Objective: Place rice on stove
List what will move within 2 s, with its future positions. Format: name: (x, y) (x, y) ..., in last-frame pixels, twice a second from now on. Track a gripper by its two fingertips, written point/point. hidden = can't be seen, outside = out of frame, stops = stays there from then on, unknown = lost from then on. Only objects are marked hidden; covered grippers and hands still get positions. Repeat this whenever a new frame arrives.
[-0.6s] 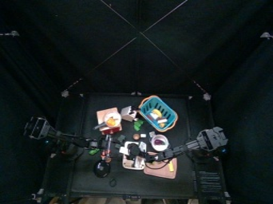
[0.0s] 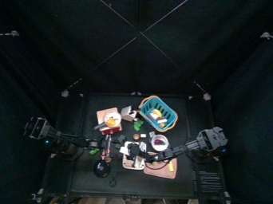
white slotted spatula: (137, 160) (142, 160) (147, 160) (149, 158) (148, 156)
right gripper: (137, 161)/(139, 156) (143, 161)/(143, 156) (148, 161)/(148, 156) (150, 159)/(149, 155) (149, 158)/(149, 154)

